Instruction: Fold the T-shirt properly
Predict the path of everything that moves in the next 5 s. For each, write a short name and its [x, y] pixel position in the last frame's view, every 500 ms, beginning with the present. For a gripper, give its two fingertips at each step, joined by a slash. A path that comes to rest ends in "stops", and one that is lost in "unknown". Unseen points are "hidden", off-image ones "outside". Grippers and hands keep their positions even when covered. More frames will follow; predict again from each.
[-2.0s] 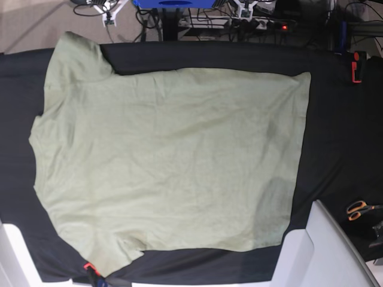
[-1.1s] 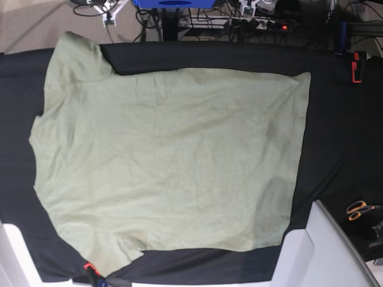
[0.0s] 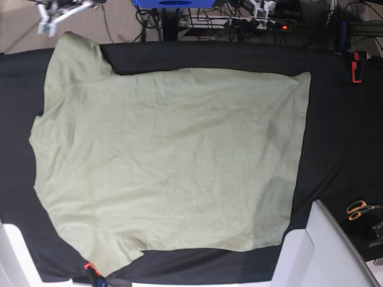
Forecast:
robot's left gripper: outside outside outside outside outside [274, 14]/[265, 14] [335, 53]/[327, 56] [333, 67]/[326, 70] [336, 65]/[326, 71] [327, 71]/[316, 79] [308, 78]/[297, 85]
robot's right gripper: [66, 17]/[66, 17] [85, 75]/[65, 68] [50, 76]/[35, 64] [67, 63]/[54, 56] [63, 66]/[55, 61] [60, 63]/[60, 63] [60, 63]/[59, 63] [60, 63]/[59, 63] stops

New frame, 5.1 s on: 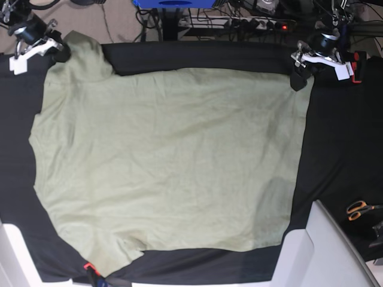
light green T-shirt: [163, 157] [164, 156] [168, 155] [171, 148] [169, 155] [169, 162] [168, 168] [168, 173] [168, 175] [168, 177] [168, 179]
robot's left gripper: [308, 80]/[296, 87] [284, 84]/[283, 84] [301, 93]/[301, 93] [300, 79]/[299, 79] [301, 94]/[300, 94] [289, 106]/[288, 106] [286, 118]/[285, 118] [280, 136]/[280, 136] [282, 146]/[281, 146] [281, 148]/[281, 148] [285, 157]/[284, 157]
robot's right gripper: [62, 63]/[62, 63] [63, 63]/[62, 63] [60, 72]/[60, 72] [64, 59]/[64, 59] [59, 95]/[59, 95] [55, 114]/[55, 114] [52, 136]/[51, 136] [51, 158]/[51, 158] [67, 169]/[66, 169] [77, 181]/[77, 181] [73, 187]/[72, 187]

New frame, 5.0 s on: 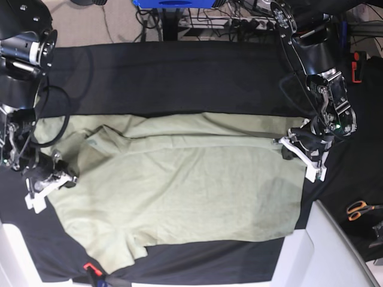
robot's left gripper: [285, 157]/[284, 157] [285, 155]/[285, 155] [286, 155]/[285, 155] [312, 168]/[287, 172] [332, 116]/[307, 121] [332, 98]/[311, 107] [326, 98]/[306, 108] [316, 118]/[299, 131] [308, 127]/[290, 139] [287, 134]/[286, 135] [294, 133]/[294, 133]
robot's right gripper: [73, 187]/[72, 187] [72, 190]/[72, 189] [72, 190]/[72, 190] [58, 207]/[40, 197] [36, 130]/[27, 112] [42, 143]/[38, 124] [51, 131]/[50, 130] stops

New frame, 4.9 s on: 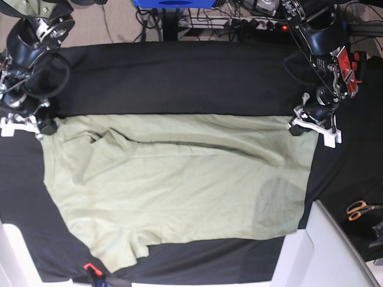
light green T-shirt: [172, 179] [174, 172] [167, 157] [160, 139] [160, 127] [160, 124] [162, 122] stops
robot's left gripper: [295, 132]/[294, 133] [298, 126]/[297, 126] [288, 105]/[288, 105] [280, 90]/[280, 90] [283, 69]/[282, 69] [283, 69]/[283, 69] [308, 62]/[289, 61] [357, 81]/[344, 83] [296, 82]/[296, 82] [282, 70]/[282, 70] [289, 70]/[289, 70]
robot's right gripper: [50, 131]/[49, 130] [47, 124]/[47, 123] [32, 112]/[31, 111] [24, 92]/[24, 91] [23, 81]/[23, 80] [27, 77]/[27, 76] [14, 81]/[7, 66] [66, 95]/[53, 97] [106, 67]/[105, 68] [102, 78]/[102, 79] [103, 94]/[102, 94]

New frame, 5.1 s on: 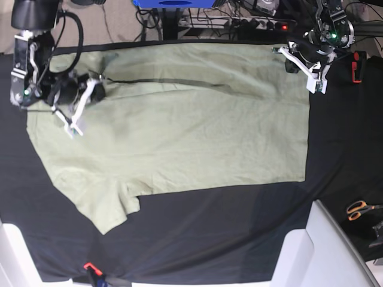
light green T-shirt: [163, 121] [163, 121] [163, 121] [163, 121] [163, 121] [163, 121] [163, 121] [163, 121] [163, 121] [166, 117] [167, 115]
robot's left gripper: [289, 70]/[289, 70] [288, 70]/[288, 70] [290, 75]/[289, 75] [290, 74]/[289, 74] [290, 75]/[290, 75] [337, 121]/[336, 121] [341, 122]/[341, 122] [341, 121]/[341, 121] stops
robot's right gripper: [103, 100]/[103, 100] [96, 117]/[96, 117] [110, 77]/[110, 77] [109, 96]/[108, 96] [101, 136]/[101, 136] [62, 192]/[54, 191] [64, 180]/[40, 171] [58, 171]/[57, 171] [57, 170]/[56, 170] [51, 157]/[50, 157] [61, 128]/[60, 128]

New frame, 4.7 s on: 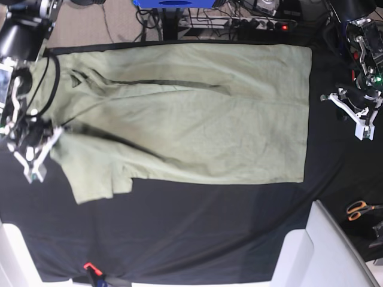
light green T-shirt: [167, 115] [167, 115] [168, 114] [168, 114] [168, 114] [168, 114] [168, 114] [168, 114] [168, 114] [167, 113] [165, 104]
robot's left gripper: [340, 118]/[340, 118] [340, 118]/[340, 118] [336, 117]/[335, 117] [336, 117]/[336, 117] [335, 113]/[335, 113] [336, 113]/[336, 113] [338, 135]/[332, 134] [321, 156]/[299, 160] [306, 158]/[293, 161] [302, 153]/[301, 153] [321, 130]/[320, 130]
robot's right gripper: [55, 146]/[54, 146] [65, 124]/[45, 125] [61, 160]/[39, 158] [68, 148]/[48, 145] [69, 145]/[56, 143] [64, 146]/[64, 146] [62, 150]/[62, 150] [58, 157]/[58, 157] stops

